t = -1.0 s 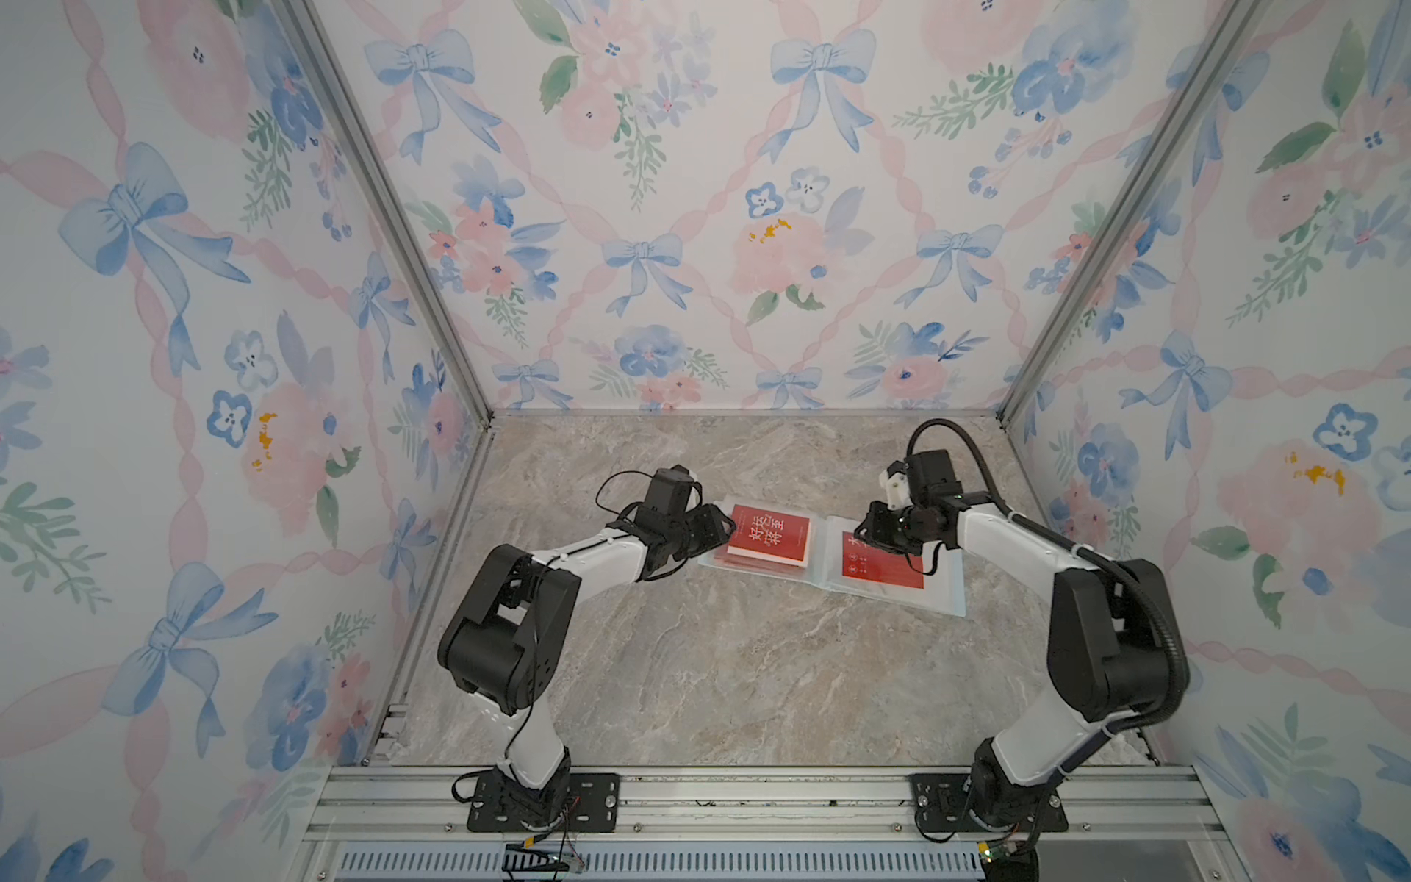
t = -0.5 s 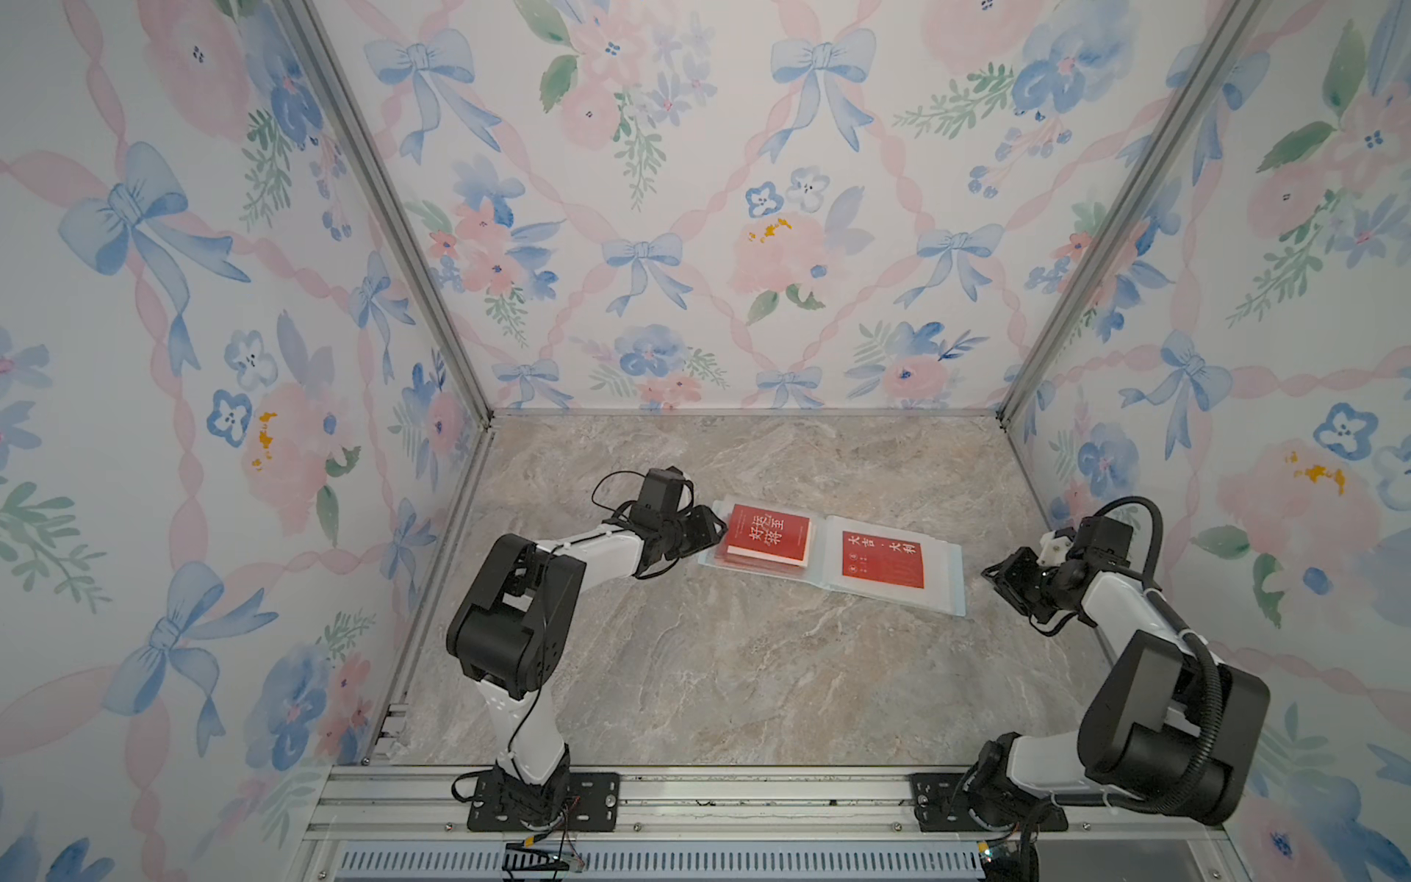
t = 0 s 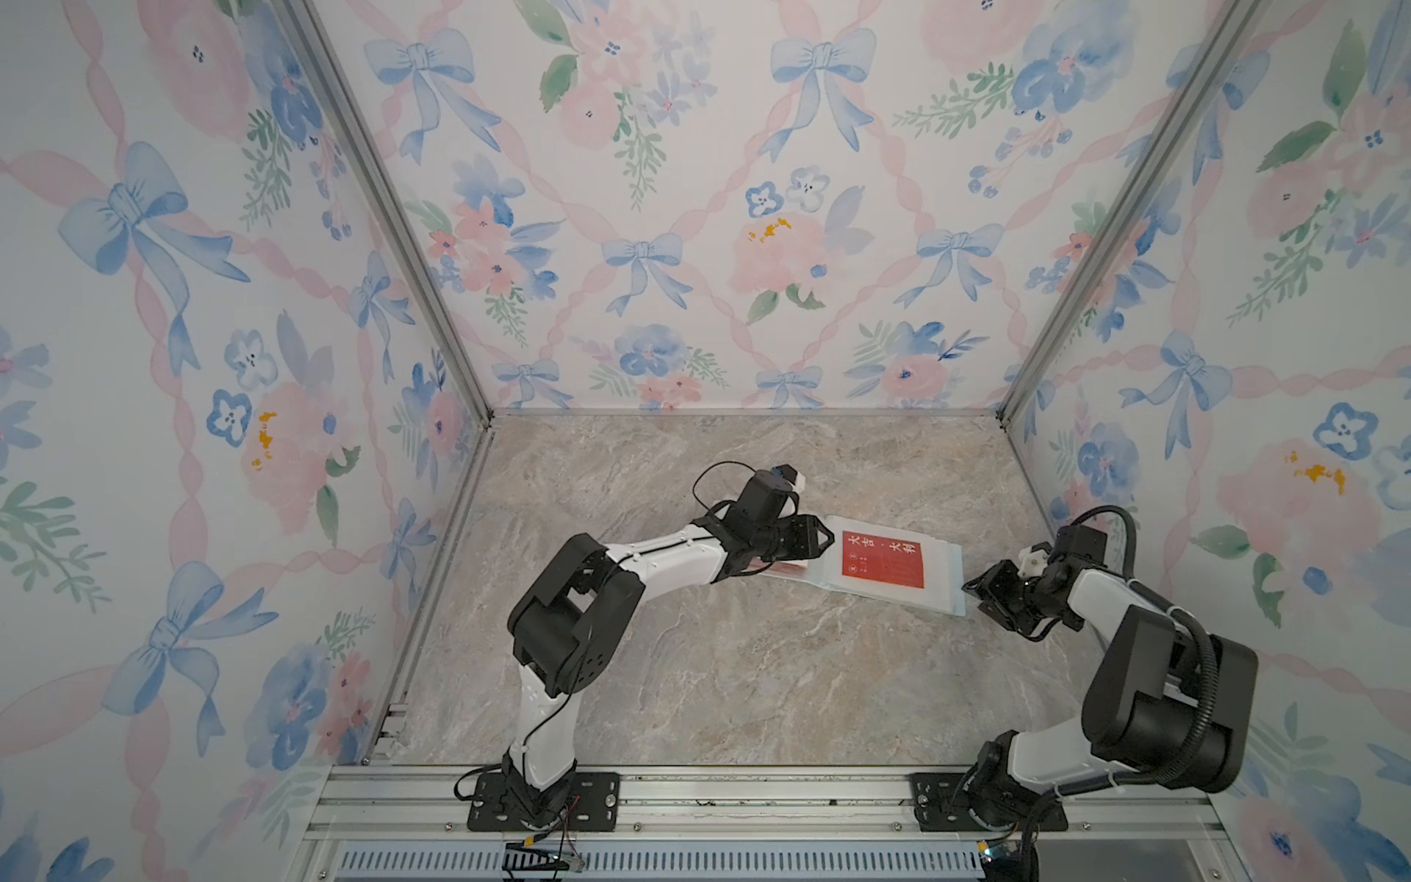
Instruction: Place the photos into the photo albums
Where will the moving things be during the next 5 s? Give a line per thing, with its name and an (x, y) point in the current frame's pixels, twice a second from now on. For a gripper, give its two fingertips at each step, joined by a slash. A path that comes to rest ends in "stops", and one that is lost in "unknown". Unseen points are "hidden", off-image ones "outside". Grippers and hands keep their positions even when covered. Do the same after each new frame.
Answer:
pale blue photo album: (833, 556) (836, 553) (836, 552) (836, 549) (838, 545) (827, 538) (791, 546) (765, 546) stops
robot's left gripper: (813, 540)/(832, 538) (828, 569)/(846, 567) (824, 571)/(842, 570) (827, 570)/(844, 569) (827, 571)/(845, 570) (828, 572)/(845, 571) (818, 572)/(835, 570) (753, 557)/(770, 553) (657, 554)/(673, 546) (591, 541)/(611, 527) (514, 544)/(558, 511)
robot's right gripper: (965, 588)/(979, 606) (961, 595)/(979, 617) (949, 578)/(964, 598) (936, 579)/(949, 599) (921, 555)/(935, 571) (896, 532)/(910, 542) (834, 520)/(848, 520) (782, 549)/(797, 546) (742, 558)/(757, 552) (787, 535)/(808, 528) (926, 493)/(970, 506)

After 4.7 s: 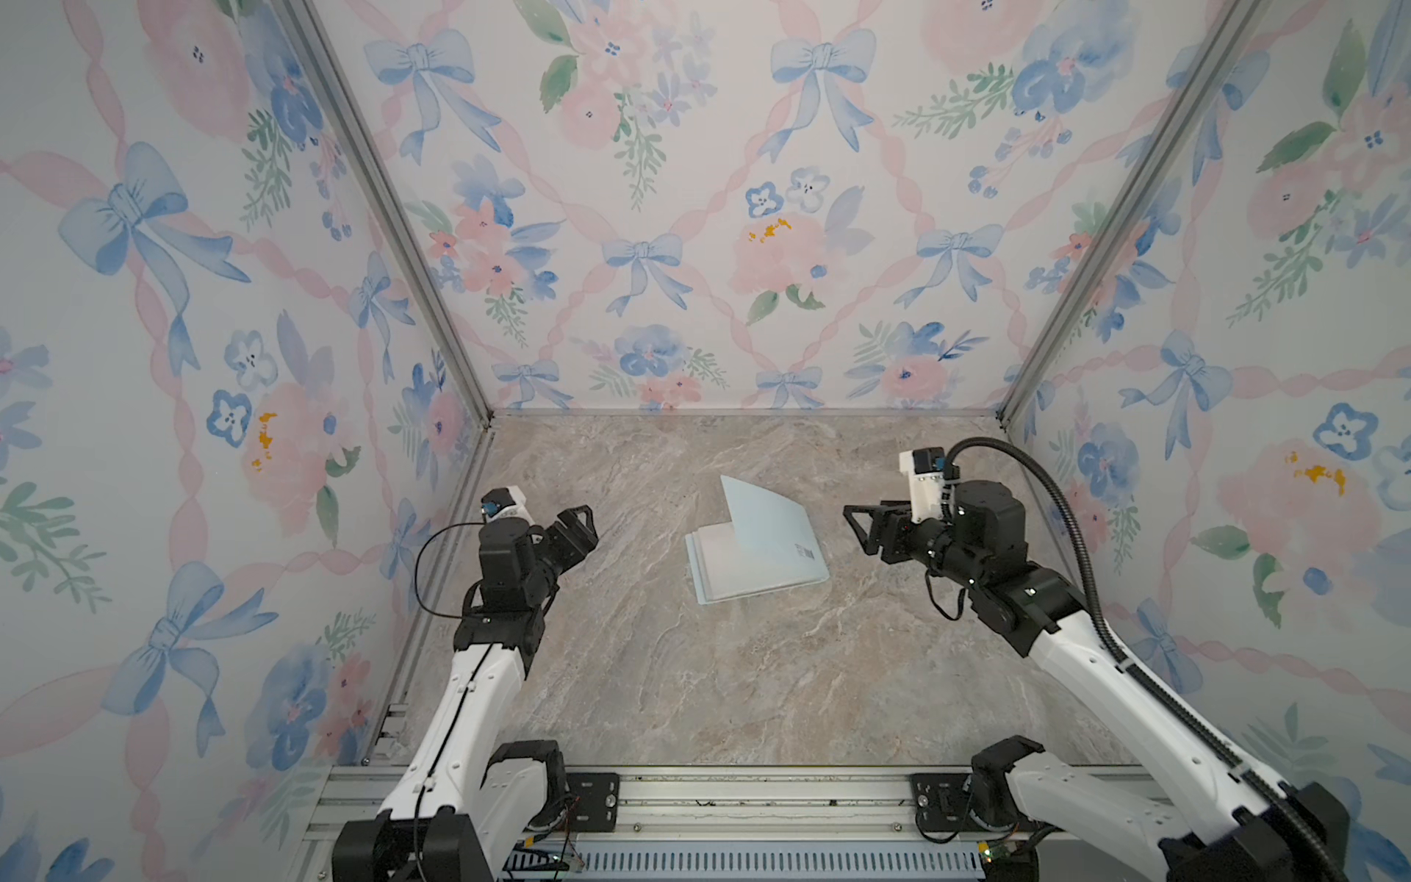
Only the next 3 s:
robot's left gripper: (557, 533)/(589, 510) (490, 558)/(536, 521) (476, 590)/(522, 552) (481, 586)/(530, 553) (519, 550)/(574, 534) (529, 540)/(585, 528) (531, 538)/(587, 527)
robot's right gripper: (845, 510)/(878, 505) (960, 490)/(1011, 512) (948, 534)/(1000, 552) (904, 533)/(958, 535) stops

